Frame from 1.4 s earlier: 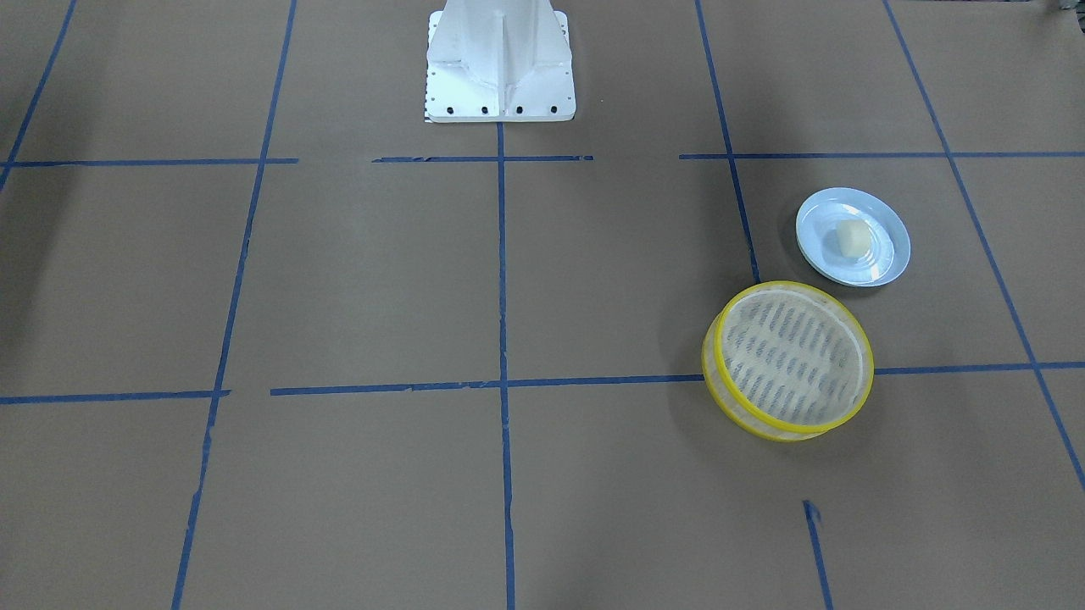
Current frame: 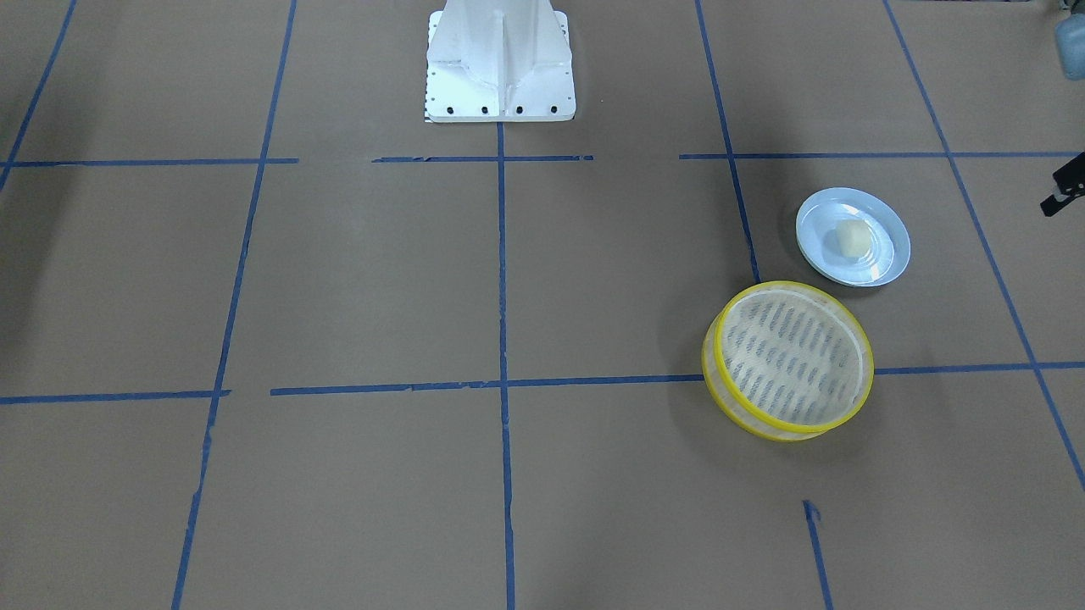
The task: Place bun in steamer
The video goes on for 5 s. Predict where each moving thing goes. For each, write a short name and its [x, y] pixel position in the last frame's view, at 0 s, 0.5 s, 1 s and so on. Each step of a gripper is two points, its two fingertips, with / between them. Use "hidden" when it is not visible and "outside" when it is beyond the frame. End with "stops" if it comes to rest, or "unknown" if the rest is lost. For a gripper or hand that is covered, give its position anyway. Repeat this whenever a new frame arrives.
white bun: [854, 239] [854, 239] [854, 239] [854, 239] [854, 239] [851, 246] [831, 290] [811, 333] [801, 344] [790, 355] [783, 363]
robot's left gripper: outside/[1044, 212] [944, 236]/[892, 232] [881, 238]/[831, 238] [875, 242]/[829, 243] [864, 245]/[838, 246] [851, 242]/[838, 242] [851, 260]/[836, 259] [816, 336]/[798, 336] [805, 369]/[785, 370] [793, 363]/[768, 365] [804, 354]/[754, 358]

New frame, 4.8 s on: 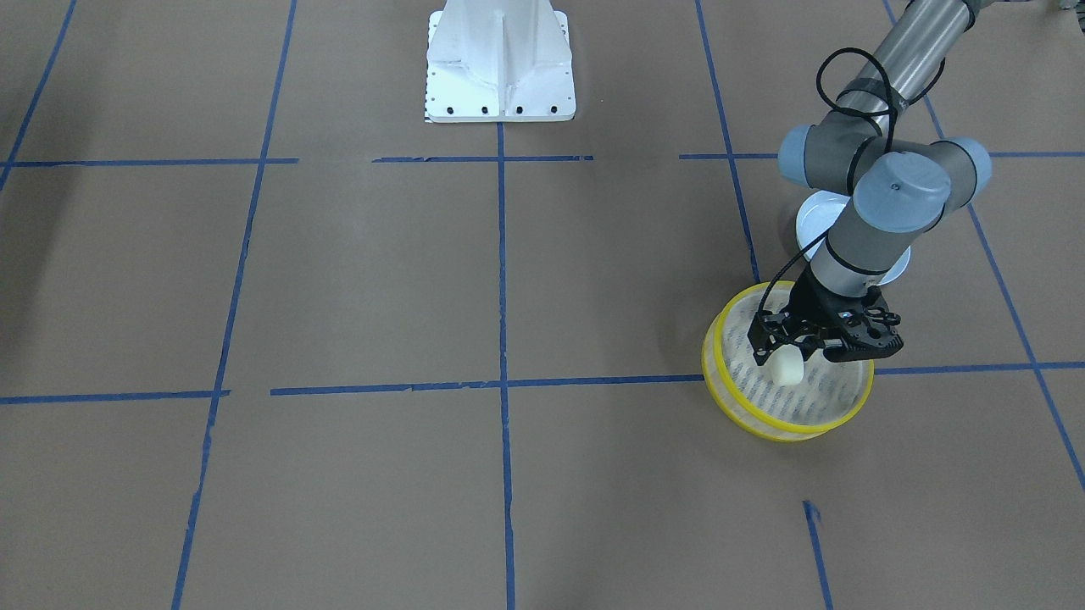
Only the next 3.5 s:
robot's left gripper: [798, 358]/[759, 362] [846, 351]/[785, 354] [1016, 307]/[946, 295] outside outside outside stops

